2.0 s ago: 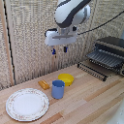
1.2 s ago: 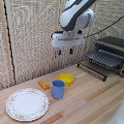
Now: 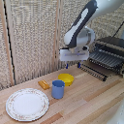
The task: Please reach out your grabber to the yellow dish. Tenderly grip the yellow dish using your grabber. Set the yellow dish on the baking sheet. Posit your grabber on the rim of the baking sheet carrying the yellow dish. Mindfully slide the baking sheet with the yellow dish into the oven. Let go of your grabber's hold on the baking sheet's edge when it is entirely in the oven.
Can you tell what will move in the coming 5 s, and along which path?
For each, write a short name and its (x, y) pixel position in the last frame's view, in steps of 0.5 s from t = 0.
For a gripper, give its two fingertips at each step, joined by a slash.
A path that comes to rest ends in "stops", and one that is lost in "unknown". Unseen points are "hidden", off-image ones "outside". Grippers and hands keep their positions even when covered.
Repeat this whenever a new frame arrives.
yellow dish: (66, 79) (66, 79) (66, 79) (63, 77) (64, 66) (70, 59) (78, 53) (86, 48) (94, 48) (98, 50) (100, 53)
robot gripper: (67, 68)/(79, 68) (68, 75)/(78, 74) (69, 79)/(76, 79) (69, 77)/(72, 77) (70, 68)/(72, 68) (77, 61)/(78, 61) (84, 55)/(86, 55) (92, 50)/(94, 50) (100, 51)/(102, 52) (103, 51)/(106, 52) (103, 51)/(109, 53)

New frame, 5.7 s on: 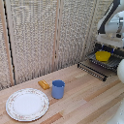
robot gripper: (102, 50)/(112, 53) (104, 38)/(115, 42) (105, 37)/(117, 40) (104, 37)/(118, 37) (102, 36)/(117, 35) (101, 33)/(116, 30) (100, 30)/(114, 26) (100, 28)/(114, 22) (101, 28)/(114, 21) (101, 30)/(113, 22) (98, 35)/(109, 25)

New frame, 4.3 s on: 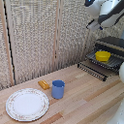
robot gripper: (102, 29)/(114, 21) (101, 32)/(111, 22) (95, 39)/(104, 29) (90, 48)/(99, 38) (90, 55)/(98, 46) (91, 62)/(99, 52) (94, 67)/(100, 57) (98, 68)/(104, 58) (100, 70)/(107, 60) (102, 67)/(109, 57) (104, 64)/(110, 54)

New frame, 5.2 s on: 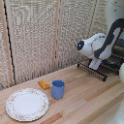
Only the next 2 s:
ridged metal baking sheet: (107, 57) (108, 56) (109, 56) (111, 55) (113, 55)
robot gripper: (105, 63)/(111, 53) (106, 63)/(112, 54) (107, 63)/(114, 54) (109, 63)/(116, 53) (110, 62)/(117, 53)

